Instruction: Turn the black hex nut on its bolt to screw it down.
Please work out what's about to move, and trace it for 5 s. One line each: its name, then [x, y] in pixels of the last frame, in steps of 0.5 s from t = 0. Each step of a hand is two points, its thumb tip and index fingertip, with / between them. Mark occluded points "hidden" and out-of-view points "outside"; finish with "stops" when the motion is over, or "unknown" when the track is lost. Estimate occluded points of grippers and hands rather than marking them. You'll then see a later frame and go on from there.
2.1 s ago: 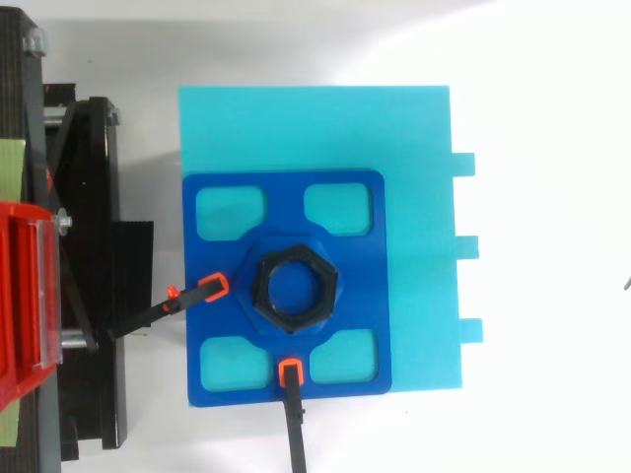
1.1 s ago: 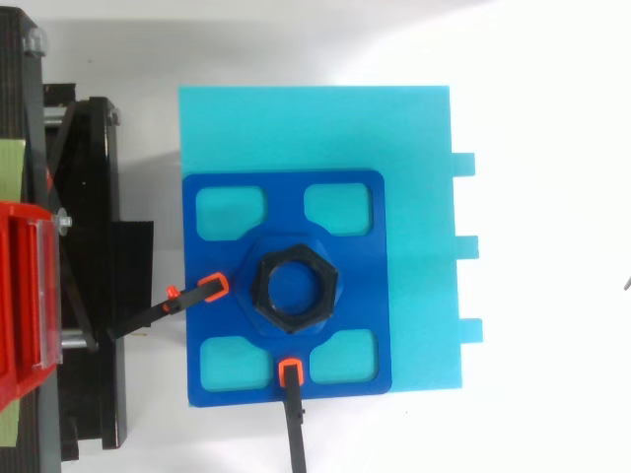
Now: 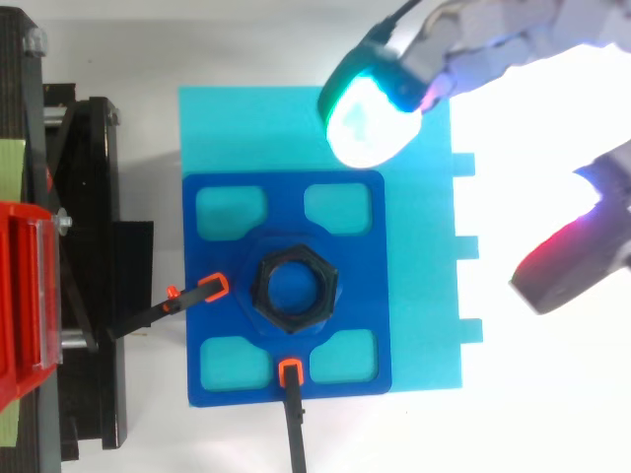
five-fingered robot hand: [508, 246]/[363, 143] [422, 365]/[293, 235] [375, 382]/[256, 258] [327, 399]/[220, 282] [292, 408]/[196, 296] [275, 404]/[190, 297] [269, 434]/[184, 318] [286, 443]/[202, 328] [303, 445]/[202, 356] [312, 441]/[205, 354] [326, 400]/[223, 317]

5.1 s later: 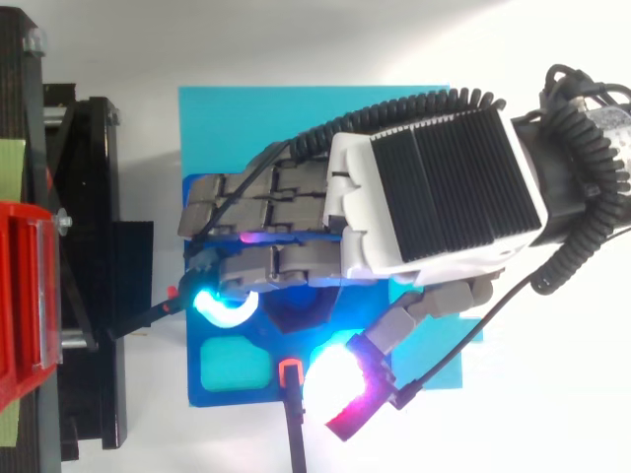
five-fingered robot hand: [328, 392]/[227, 309] [336, 361]/[237, 281] [343, 330]/[248, 253] [341, 330]/[242, 252] [337, 394]/[226, 296] [344, 434]/[222, 334] [343, 425]/[225, 334] [335, 409]/[225, 318] [337, 384]/[230, 293] [351, 342]/[248, 253] [352, 345]/[237, 256]

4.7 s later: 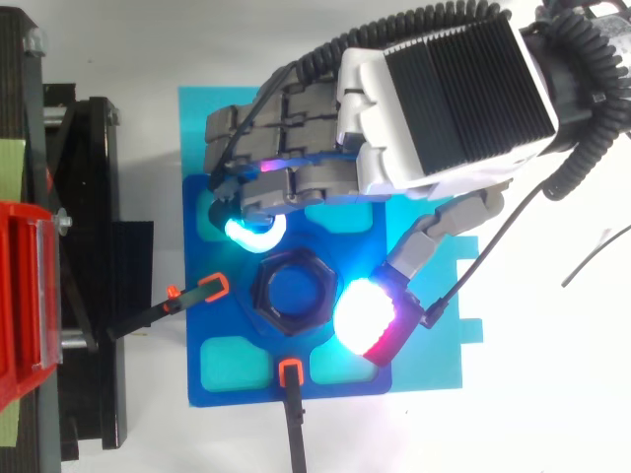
five-fingered robot hand: [359, 322]/[257, 235] [348, 360]/[224, 270] [338, 400]/[209, 306] [335, 429]/[219, 330] [335, 433]/[224, 335] [331, 438]/[221, 340] [327, 443]/[218, 346] [334, 408]/[228, 314] [344, 364]/[242, 273] [346, 354]/[235, 262] [333, 409]/[214, 313]

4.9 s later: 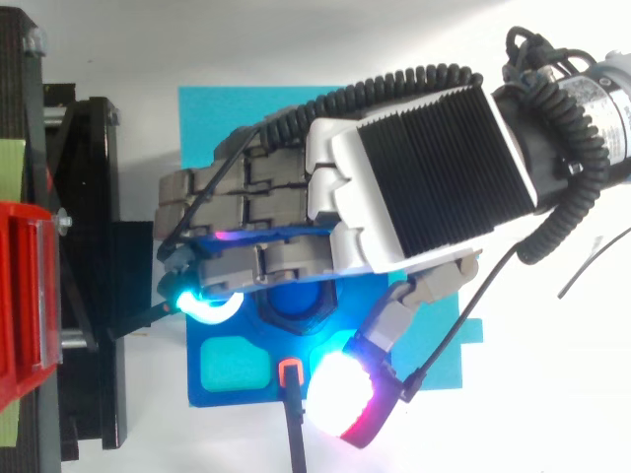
five-fingered robot hand: [334, 401]/[212, 305] [330, 440]/[221, 341] [336, 409]/[226, 314] [341, 379]/[232, 287] [350, 347]/[240, 257] [352, 335]/[237, 249] [319, 396]/[198, 313] [313, 405]/[203, 318] [320, 408]/[214, 319] [326, 426]/[226, 340] [320, 429]/[215, 341]

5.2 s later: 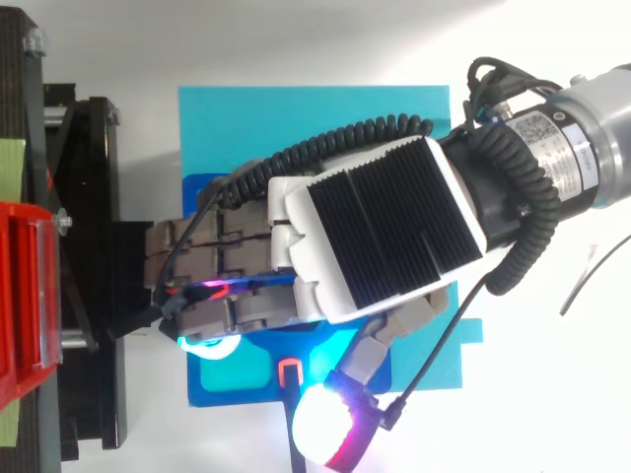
five-fingered robot hand: [317, 430]/[211, 342] [325, 387]/[225, 304] [341, 339]/[238, 268] [330, 338]/[222, 255] [318, 370]/[202, 284] [305, 434]/[210, 343] [309, 406]/[223, 316] [321, 367]/[235, 281] [334, 327]/[247, 246] [324, 346]/[226, 261] [316, 393]/[210, 307]

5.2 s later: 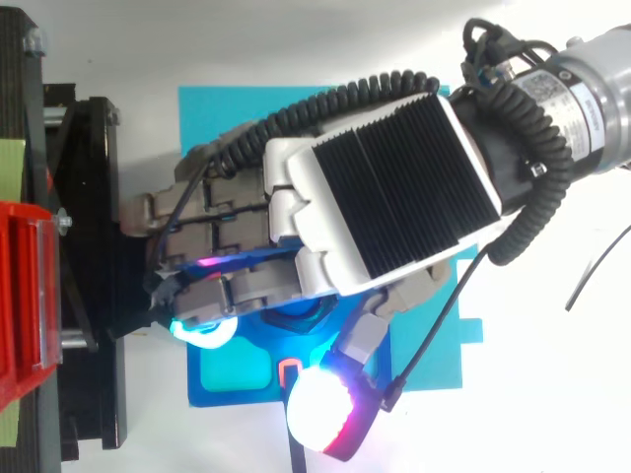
five-fingered robot hand: [314, 416]/[207, 330] [314, 427]/[211, 343] [309, 426]/[201, 345] [314, 418]/[195, 342] [312, 405]/[202, 330] [311, 391]/[209, 317] [315, 374]/[220, 302] [325, 344]/[231, 272] [336, 314]/[233, 239] [332, 314]/[192, 227] [353, 370]/[181, 271]

